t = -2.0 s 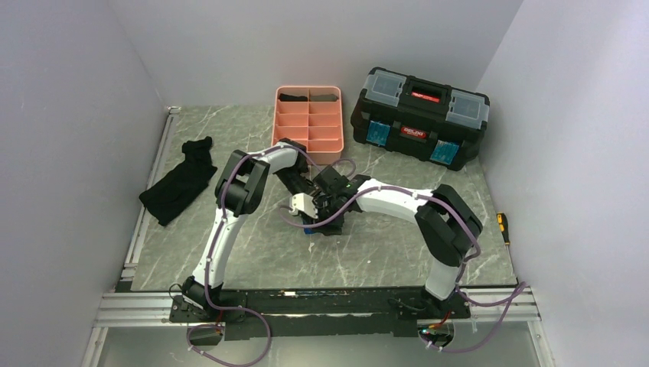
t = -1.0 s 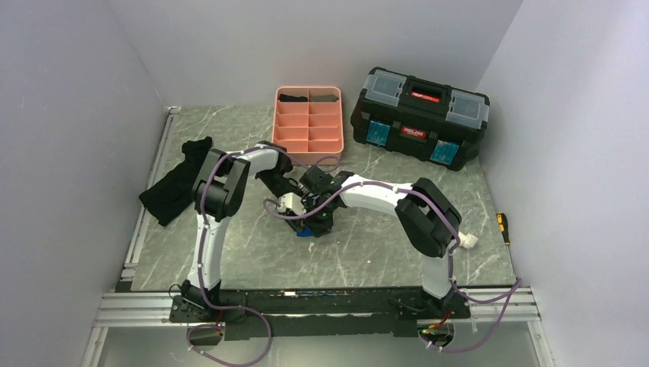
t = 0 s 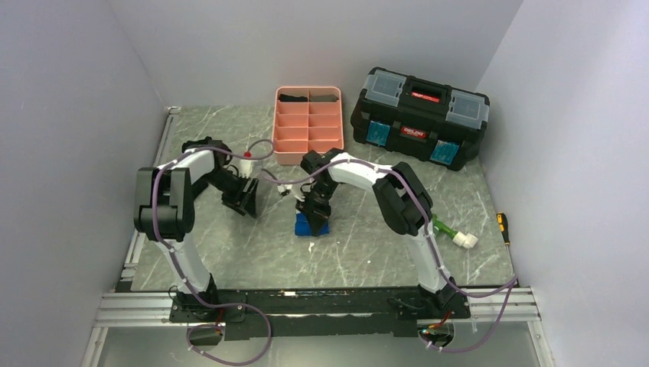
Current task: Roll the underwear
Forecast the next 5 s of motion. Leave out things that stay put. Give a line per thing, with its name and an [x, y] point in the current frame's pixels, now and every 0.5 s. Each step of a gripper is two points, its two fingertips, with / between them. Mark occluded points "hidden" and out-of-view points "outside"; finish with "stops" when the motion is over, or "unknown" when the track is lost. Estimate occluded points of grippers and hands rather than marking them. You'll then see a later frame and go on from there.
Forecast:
robot's left gripper: [245, 213]/[256, 216] [224, 202]/[237, 208] [258, 204]/[266, 221] [290, 209]/[293, 227] [307, 218]/[308, 236] [307, 220]/[307, 235] [307, 224]/[307, 231] [306, 226]/[306, 232] [306, 224]/[306, 230] [307, 222]/[307, 227] [304, 222]/[304, 225]
robot's right gripper: [314, 234]/[314, 233] [314, 231]/[314, 231] [314, 232]/[314, 231] [314, 232]/[314, 231] [314, 232]/[314, 232] [315, 232]/[315, 232] [315, 232]/[315, 232] [317, 231]/[318, 229] [331, 225]/[334, 221] [342, 217]/[344, 213] [350, 208]/[353, 202]

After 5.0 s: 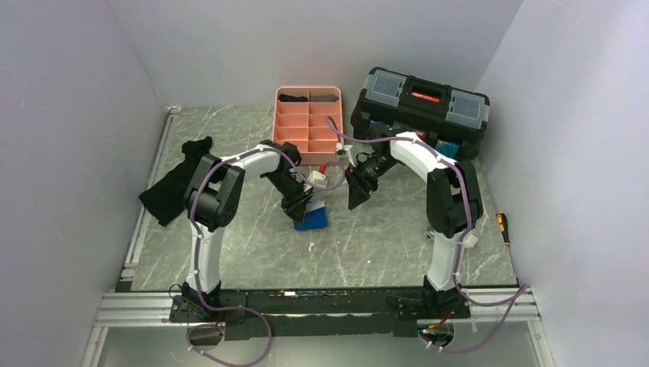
robot's left gripper: [303, 222]/[304, 225] [302, 222]/[302, 224] [300, 222]/[301, 223] [297, 224]/[297, 224] [296, 224]/[297, 225] [296, 224]/[296, 225] [295, 224]/[296, 225] [294, 224]/[299, 224] [295, 219]/[300, 221] [294, 211]/[298, 217] [276, 209]/[278, 218]
robot's right gripper: [349, 208]/[353, 202] [353, 201]/[357, 193] [329, 216]/[331, 200] [316, 228]/[315, 210] [309, 234]/[307, 215] [309, 233]/[307, 216] [307, 226]/[306, 222] [311, 229]/[310, 225] [315, 231]/[314, 227] [316, 231]/[316, 228] [322, 230]/[323, 227]

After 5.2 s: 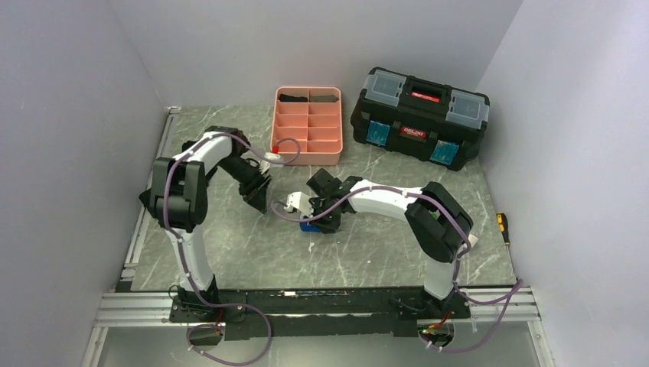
robot's left gripper: [265, 206]/[267, 212] [247, 205]/[249, 207] [248, 210]/[248, 210] [283, 221]/[283, 221] [316, 221]/[315, 232] [320, 216]/[318, 234] [319, 216]/[317, 235] [320, 215]/[317, 235] [324, 214]/[321, 233] [324, 215]/[322, 231] [328, 219]/[325, 235]

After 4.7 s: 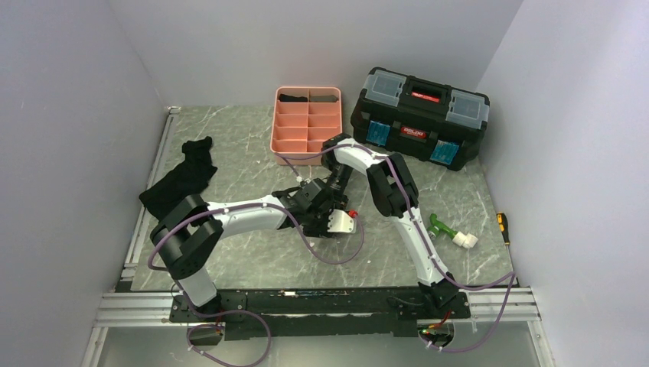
robot's left gripper: [323, 216]/[321, 232] [332, 221]/[329, 239] [337, 224]/[334, 240] [338, 227]/[337, 238] [341, 229]/[341, 239] [343, 229]/[343, 239] [341, 226]/[342, 234] [339, 224]/[339, 227] [337, 224]/[338, 225] [335, 224]/[336, 224] [332, 226]/[333, 225]
robot's right gripper: [334, 230]/[334, 229] [342, 236]/[343, 235] [347, 237]/[348, 236] [349, 237]/[350, 236] [351, 232]/[354, 229] [354, 217]/[358, 213] [371, 197]/[377, 191] [372, 200]/[379, 191] [359, 218]/[364, 204] [350, 224]/[353, 207] [345, 231]/[346, 213]

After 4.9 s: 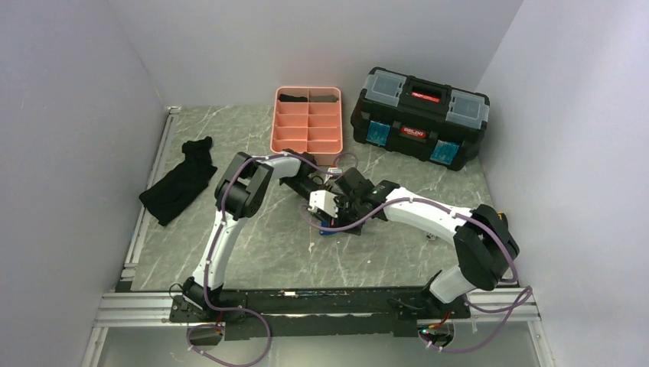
blue underwear: [338, 225] [336, 225] [335, 225] [334, 225] [334, 225] [331, 226] [331, 227] [331, 229] [342, 228] [351, 202] [354, 200]
robot's left gripper: [332, 226]/[334, 225] [331, 228]/[332, 226] [330, 229]/[331, 226] [330, 228]/[331, 226] [329, 228]/[329, 227] [327, 227]/[327, 226] [326, 225]/[326, 224] [323, 227]/[323, 224] [305, 217]/[309, 216] [278, 175]/[289, 184] [262, 129]/[283, 137]
robot's right gripper: [345, 230]/[346, 213] [342, 234]/[342, 217] [339, 233]/[339, 216] [338, 234]/[337, 217] [338, 234]/[337, 217] [336, 231]/[336, 220] [335, 228]/[335, 223] [334, 231]/[334, 225] [347, 231]/[347, 225] [354, 205]/[356, 199] [358, 204]/[361, 199]

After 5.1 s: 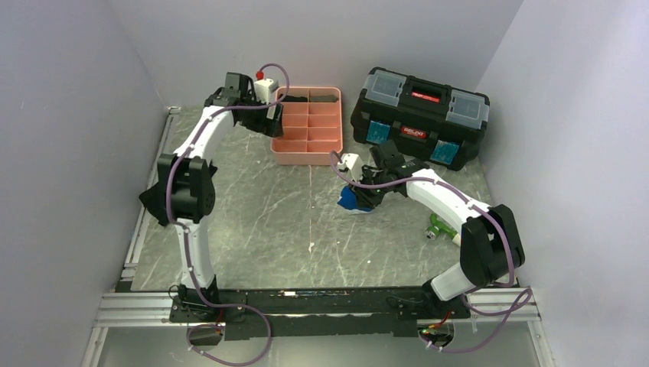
blue underwear: [355, 200] [356, 200] [356, 200] [356, 199] [351, 169] [324, 163] hidden hidden hidden hidden hidden
pink divided organizer tray: [307, 125] [307, 125] [308, 125] [305, 141] [301, 169] [300, 183] [300, 185] [302, 189] stops
robot's left gripper: [263, 127]/[283, 135] [268, 136]/[282, 139] [275, 137]/[281, 138] [272, 149]/[276, 151] [265, 178]/[269, 180] [264, 192]/[268, 194] [264, 194]/[268, 196] stops
robot's right gripper: [358, 204]/[361, 199] [359, 204]/[362, 199] [359, 205]/[362, 200] [359, 204]/[362, 199] [356, 174]/[359, 169] [331, 168]/[334, 163] [331, 155]/[334, 150] [329, 164]/[332, 159] [333, 161]/[337, 156] [333, 165]/[336, 160] [332, 177]/[335, 171]

